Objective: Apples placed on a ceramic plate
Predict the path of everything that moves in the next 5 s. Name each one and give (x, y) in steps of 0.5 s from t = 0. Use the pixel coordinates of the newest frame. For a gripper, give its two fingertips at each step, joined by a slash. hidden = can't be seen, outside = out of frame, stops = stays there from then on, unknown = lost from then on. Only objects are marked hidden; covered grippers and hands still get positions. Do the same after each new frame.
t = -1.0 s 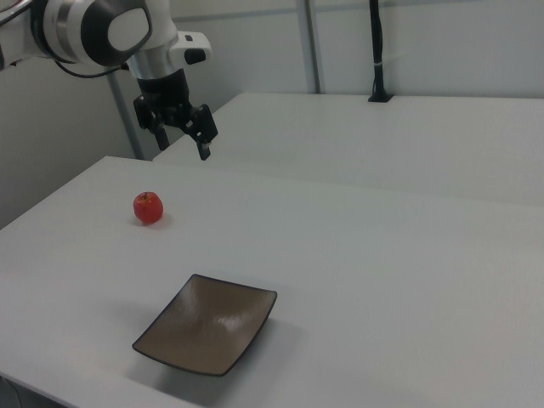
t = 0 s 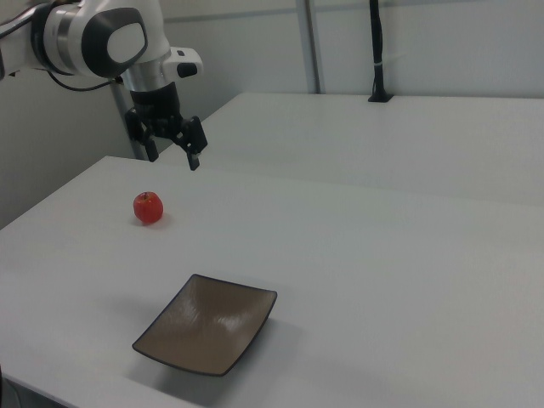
red apple: (148, 208) (148, 208) (148, 208) (148, 208) (148, 208) (148, 208) (148, 208) (146, 207) (143, 173) (131, 140) (132, 141)
gripper: (194, 167)/(157, 160) (166, 131)/(132, 124) (165, 149)/(135, 142) (161, 176)/(134, 170) (162, 190)/(135, 187) (161, 202)/(135, 200) (162, 203)/(136, 202) (159, 204)/(139, 204) (156, 174)/(136, 173) (146, 135)/(124, 132) (145, 128)/(121, 125)

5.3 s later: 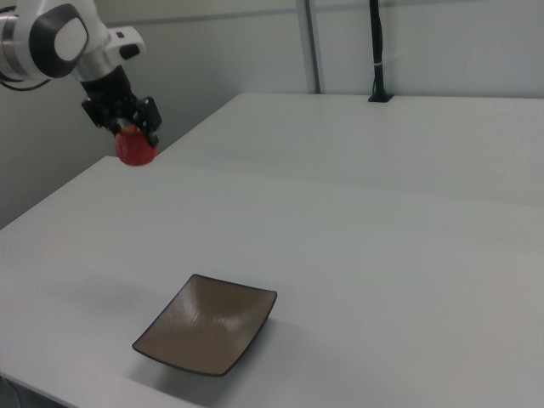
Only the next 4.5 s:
red apple: (135, 145) (159, 203) (182, 261) (195, 292) (202, 309) (206, 322) stops
gripper: (155, 146)/(126, 143) (179, 205)/(144, 205) (204, 264)/(170, 263) (214, 299)/(181, 299) (226, 308)/(193, 309) (231, 312)/(188, 313) (226, 262)/(184, 256) (208, 185)/(170, 175) (203, 152)/(169, 139) (210, 148)/(175, 138)

